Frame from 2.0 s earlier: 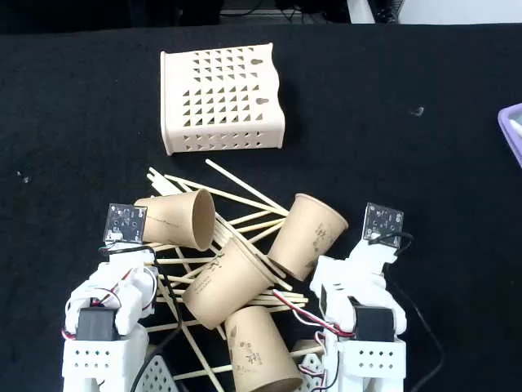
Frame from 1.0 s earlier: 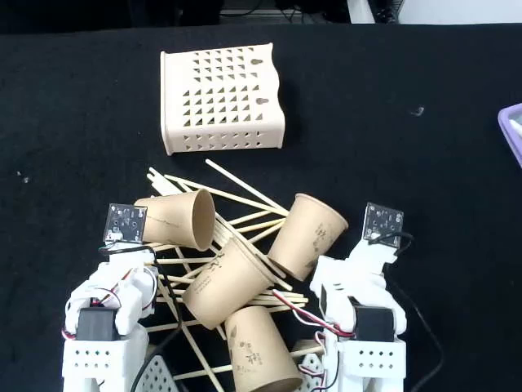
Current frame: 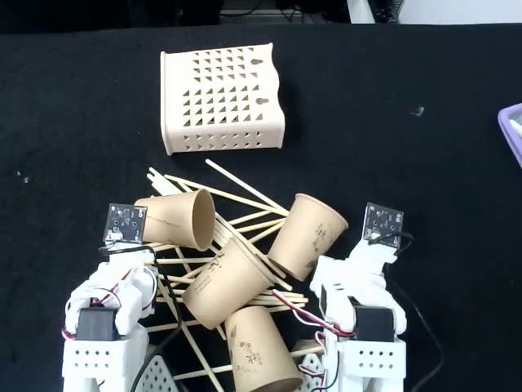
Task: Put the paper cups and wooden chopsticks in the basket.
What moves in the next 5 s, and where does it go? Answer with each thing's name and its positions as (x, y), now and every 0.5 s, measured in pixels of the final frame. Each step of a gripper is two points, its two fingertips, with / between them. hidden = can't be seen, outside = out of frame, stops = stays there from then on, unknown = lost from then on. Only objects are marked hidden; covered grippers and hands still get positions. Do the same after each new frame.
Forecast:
beige plastic basket: (222, 99) (222, 99) (222, 99) (222, 99) (222, 99) (222, 99) (222, 99) (210, 95) (180, 82) (138, 76) (113, 78)
left gripper: (130, 265)/(139, 265) (130, 265)/(139, 265) (62, 246)/(80, 244) (0, 196)/(28, 172) (40, 149)/(87, 136) (86, 110)/(126, 100) (151, 94)/(176, 92) (136, 92)/(158, 89) (102, 100)/(120, 97) (68, 116)/(84, 114) (42, 103)/(58, 98)
right gripper: (343, 265)/(352, 266) (343, 265)/(352, 266) (371, 220)/(392, 227) (394, 189)/(441, 190) (367, 145)/(416, 144) (336, 167)/(379, 167) (316, 189)/(355, 186) stops

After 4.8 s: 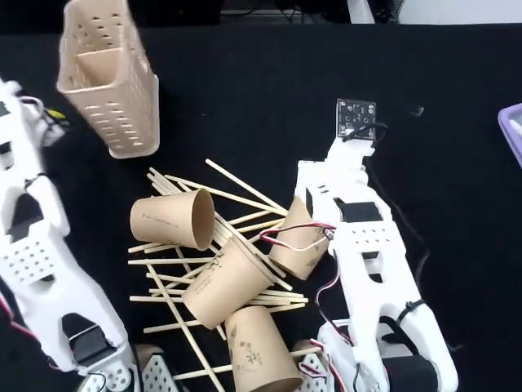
beige plastic basket: (110, 78) (117, 78) (119, 78) (120, 78) (130, 80) (210, 87) (197, 83) (195, 113) (185, 117) stops
left gripper: (54, 121)/(69, 119) (24, 75)/(40, 66) (54, 79)/(70, 68) (94, 90)/(110, 78) (102, 90)/(113, 80) (157, 85)/(168, 72) (158, 91)/(169, 83) (143, 93)/(156, 86) (131, 92)/(148, 85) (67, 90)/(95, 82) (37, 144)/(72, 138)
right gripper: (316, 191)/(355, 188) (316, 191)/(355, 188) (316, 192)/(355, 189) (316, 194)/(355, 190) (316, 194)/(355, 190) (316, 194)/(355, 190) (316, 194)/(355, 190) (316, 194)/(355, 190) (316, 194)/(355, 190) (306, 189)/(344, 184) (238, 215)/(272, 201)

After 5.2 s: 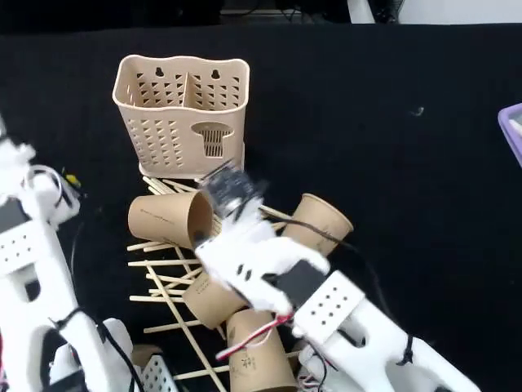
brown paper cup: (172, 220) (172, 220) (166, 224) (183, 172) (206, 106) (223, 55) (219, 67) (215, 69) (213, 81) (212, 95) (213, 98)
left gripper: (37, 180)/(73, 175) (20, 184)/(73, 194) (14, 191)/(75, 198) (13, 194)/(76, 198) (15, 196)/(75, 197) stops
right gripper: (196, 234)/(228, 214) (170, 245)/(200, 222) (172, 249)/(191, 233) (186, 198)/(201, 184) (204, 132)/(216, 120) (220, 81)/(230, 70) (228, 83)/(237, 72) (225, 75)/(234, 65) (204, 73)/(224, 66) (179, 73)/(214, 69) (234, 94)/(269, 73)

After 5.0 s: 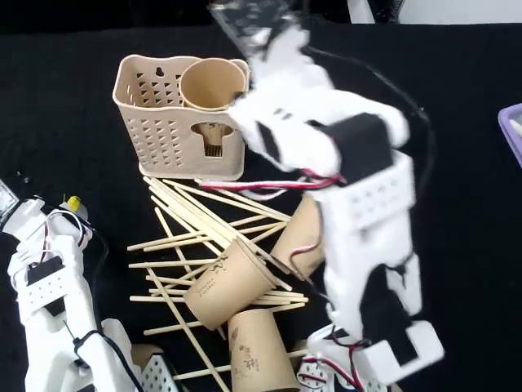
brown paper cup: (311, 237) (311, 237) (319, 217) (326, 198) (322, 161) (260, 81) (229, 73) (215, 90) (213, 94) stops
wooden chopstick: (232, 229) (232, 229) (233, 229) (234, 229) (238, 226) stops
wooden chopstick: (197, 220) (197, 220) (197, 220) (197, 220) (197, 220) (197, 220) (197, 220) (197, 220) (195, 218) (192, 215) (188, 213)
right gripper: (234, 94)/(269, 73) (306, 163)/(343, 151) (314, 177)/(341, 166) (323, 192)/(339, 181) (321, 176)/(330, 166) (260, 108)/(270, 97) (226, 97)/(236, 86) (210, 99)/(232, 83) (217, 153)/(237, 131) (228, 220)/(242, 192) (238, 287)/(248, 253)

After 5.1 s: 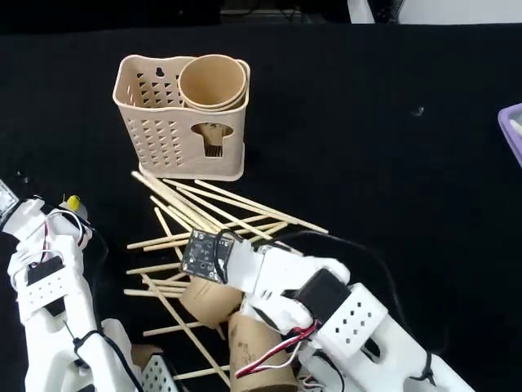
double-rimmed brown paper cup: (221, 283) (216, 271) (224, 239) (216, 263) (206, 260) (196, 258) (192, 257) (189, 259) (211, 220) (251, 154) (251, 58)
wooden chopstick: (240, 223) (241, 221) (245, 212) stops
wooden chopstick: (203, 263) (207, 263) (222, 260) (222, 262) (222, 257) (222, 251) (222, 249) (222, 248) (224, 245) stops
wooden chopstick: (204, 297) (202, 296) (196, 295) (193, 302) stops
right gripper: (241, 301)/(249, 265) (236, 277)/(238, 256) (236, 261)/(244, 243) (237, 276)/(247, 252) (221, 266)/(236, 246) (204, 256)/(226, 241) (197, 253)/(221, 238) (196, 264)/(210, 250) (215, 241)/(224, 229) (248, 191)/(258, 180) (241, 90)/(252, 78)

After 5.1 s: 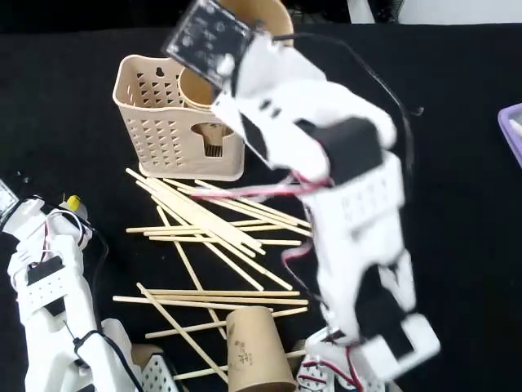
double-rimmed brown paper cup: (249, 37) (228, 52) (217, 78) (213, 88) stops
left gripper: (16, 198)/(75, 196) (16, 198)/(75, 196) (16, 198)/(75, 196) (16, 198)/(75, 196) (16, 198)/(76, 195) (16, 198)/(77, 195) (15, 202)/(71, 197) (7, 221)/(40, 208) (0, 238)/(15, 217) (0, 242)/(8, 221) (0, 242)/(8, 221)
right gripper: (238, 67)/(249, 56) (216, 72)/(230, 59) (221, 99)/(243, 78) (223, 178)/(243, 151) (221, 290)/(232, 260) (223, 379)/(226, 347) (232, 372)/(233, 344) (230, 356)/(235, 327) (230, 347)/(237, 319) (239, 349)/(247, 322) (249, 290)/(273, 269)

